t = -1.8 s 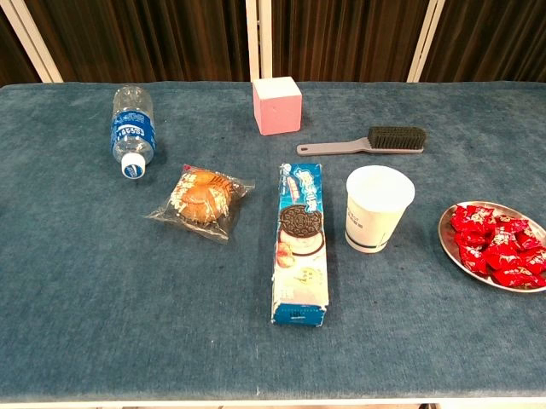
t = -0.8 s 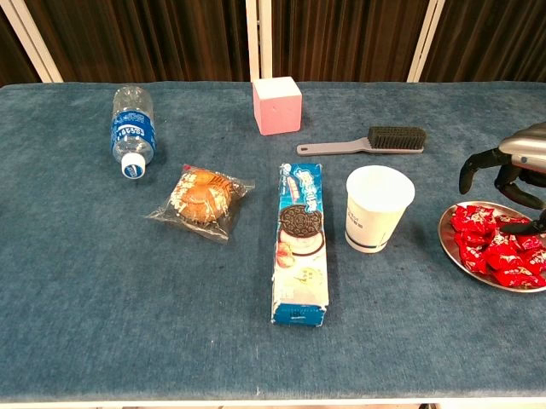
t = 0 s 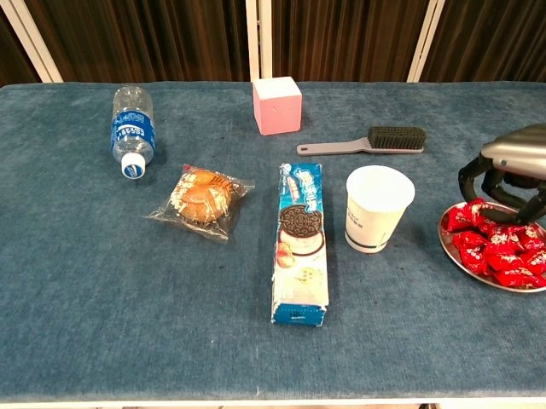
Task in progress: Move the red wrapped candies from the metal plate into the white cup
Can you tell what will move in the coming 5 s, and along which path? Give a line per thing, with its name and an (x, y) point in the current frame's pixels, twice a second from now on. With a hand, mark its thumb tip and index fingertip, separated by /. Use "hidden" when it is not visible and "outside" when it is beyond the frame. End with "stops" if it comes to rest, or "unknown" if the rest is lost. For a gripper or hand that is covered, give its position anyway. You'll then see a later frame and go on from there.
red wrapped candy: (474, 212) (416, 174) (385, 192) (380, 213) stops
red wrapped candy: (501, 241) (501, 241) (501, 241) (501, 241) (501, 241) (499, 239) (486, 200) (435, 164) hidden hidden hidden
black and silver robot hand: (481, 212)/(472, 201) (425, 175)/(415, 163) (410, 181)/(379, 145) (487, 226)/(439, 178) (523, 249)/(482, 211) (508, 247)/(485, 224) (491, 209)/(477, 192) (439, 172)/(426, 156) (408, 182)/(374, 146) (467, 222)/(430, 185) (489, 249)/(458, 218)

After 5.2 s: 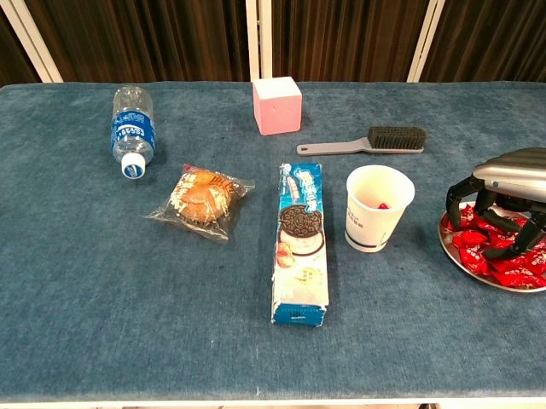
red wrapped candy: (469, 239) (466, 231) (413, 183) (372, 191) hidden hidden hidden hidden hidden hidden hidden
red wrapped candy: (473, 260) (473, 260) (475, 260) (475, 261) (475, 261) (475, 261) (475, 261) (474, 255) (456, 159) (397, 190) (375, 198)
black and silver robot hand: (484, 254)/(456, 226) (467, 238)/(457, 222) (414, 191)/(403, 173) (384, 181)/(363, 164) (455, 185)/(424, 152) (490, 250)/(457, 218) (487, 273)/(455, 244) (478, 269)/(464, 250) (460, 176)/(447, 158) (407, 182)/(383, 161) (451, 202)/(417, 174)

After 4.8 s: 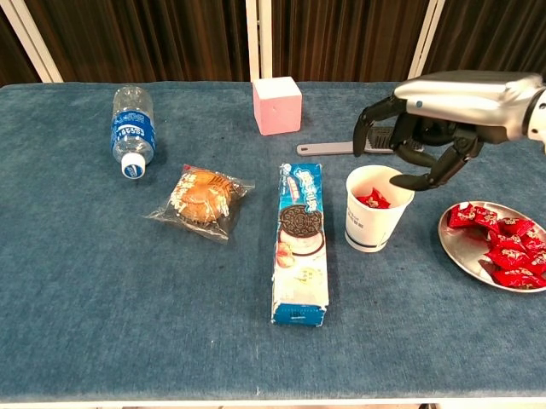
red wrapped candy: (508, 258) (508, 258) (508, 258) (507, 251) (438, 188) hidden hidden hidden hidden hidden hidden
red wrapped candy: (486, 219) (486, 219) (486, 219) (486, 219) (485, 219) (485, 219) (485, 219) (485, 219) (485, 220) (487, 216) (463, 176)
red wrapped candy: (514, 226) (514, 226) (514, 226) (514, 226) (513, 226) (513, 227) (513, 227) (513, 227) (513, 227) (514, 231) (515, 240)
red wrapped candy: (518, 278) (518, 278) (516, 279) (493, 273) stops
black and silver robot hand: (391, 180)/(357, 155) (530, 235)/(495, 202) (524, 265)/(491, 236) (508, 261)/(495, 241) (440, 199)/(428, 178) (400, 181)/(377, 158) (464, 195)/(435, 169) (506, 212)/(479, 188) (496, 228)/(474, 209) (491, 225)/(480, 207) (462, 186)/(459, 166)

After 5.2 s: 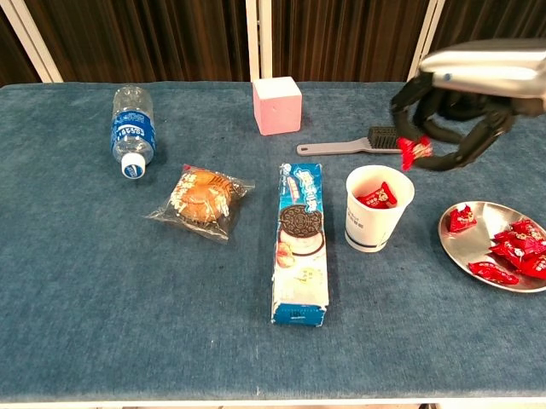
red wrapped candy: (414, 151) (389, 189) (381, 202) stops
red wrapped candy: (462, 219) (462, 219) (462, 219) (462, 219) (465, 221) (469, 216) (434, 170) (371, 199) stops
black and silver robot hand: (414, 162)/(412, 139) (403, 168)/(386, 150) (457, 188)/(437, 171) (480, 218)/(462, 201) (472, 228)/(456, 211) (471, 225)/(462, 207) (438, 176)/(430, 156) (393, 187)/(369, 164) (489, 199)/(449, 154) (523, 237)/(487, 201) (525, 256)/(495, 226)

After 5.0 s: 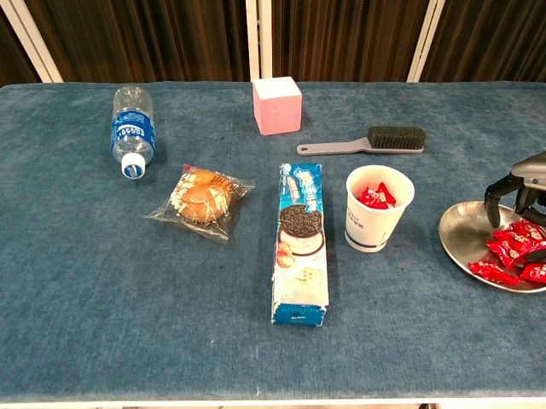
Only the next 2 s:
red wrapped candy: (514, 239) (522, 236) (503, 169) (424, 180) (394, 185)
black and silver robot hand: (526, 256)/(495, 226) (510, 246)/(503, 233) (485, 180)/(485, 167) (413, 183)/(403, 170) (385, 170)/(366, 152)

